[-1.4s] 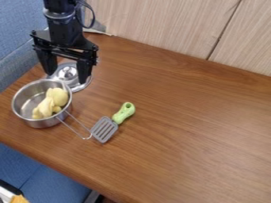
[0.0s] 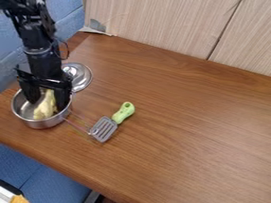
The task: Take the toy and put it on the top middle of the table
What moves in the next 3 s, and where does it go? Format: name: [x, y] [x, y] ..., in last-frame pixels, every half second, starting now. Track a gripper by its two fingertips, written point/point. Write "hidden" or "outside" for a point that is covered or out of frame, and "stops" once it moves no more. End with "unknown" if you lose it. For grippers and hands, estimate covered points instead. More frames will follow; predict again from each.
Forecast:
yellow plush toy: [50, 103] [46, 104] [38, 83] [80, 51] [130, 61] [140, 76] [139, 76]
black robot gripper: [33, 103]/[62, 109] [38, 104]/[52, 110] [32, 83]/[42, 89] [75, 52]/[86, 57] [125, 62]/[134, 66] [133, 76]/[145, 82] [127, 75]/[149, 84]

